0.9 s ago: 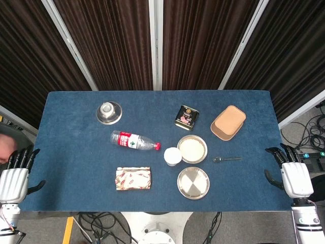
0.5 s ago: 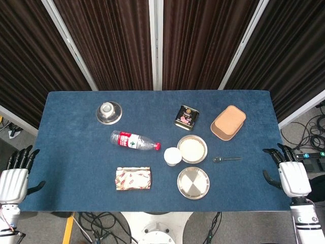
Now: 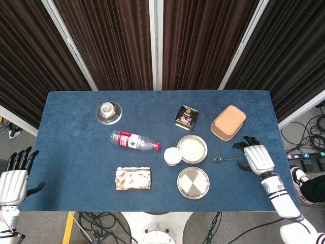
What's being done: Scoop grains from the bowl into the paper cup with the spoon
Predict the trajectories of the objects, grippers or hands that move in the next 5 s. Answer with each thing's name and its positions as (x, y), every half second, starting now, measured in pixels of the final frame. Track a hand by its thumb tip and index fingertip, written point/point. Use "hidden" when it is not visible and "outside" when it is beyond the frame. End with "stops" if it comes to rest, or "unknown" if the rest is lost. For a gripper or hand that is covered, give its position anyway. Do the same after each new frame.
clear plastic spoon: (226, 159) (226, 159) (226, 159) (227, 159) (228, 157) (213, 148) (205, 145) (199, 145) (201, 144) (203, 144) (196, 143)
right robot hand: (238, 162)/(233, 147) (229, 161)/(225, 153) (229, 161)/(226, 155) (228, 161)/(226, 156) (230, 160)/(227, 154) (217, 148)/(214, 144) (207, 145)/(204, 140) (202, 143)/(198, 138) (205, 144)/(201, 139) (207, 145)/(203, 139) (200, 145)/(195, 139)

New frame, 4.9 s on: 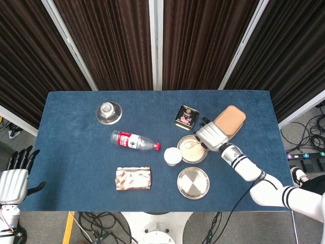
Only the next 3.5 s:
clear plastic spoon: (199, 142) (188, 145) (179, 147) (177, 145) (181, 143) (199, 156) (202, 177) (189, 187)
right robot hand: (202, 144)/(198, 139) (192, 145)/(187, 140) (183, 145)/(178, 141) (179, 143)/(177, 139) (186, 142)/(181, 138) (196, 152)/(194, 147) (205, 178)/(204, 171) (198, 187)/(192, 175)

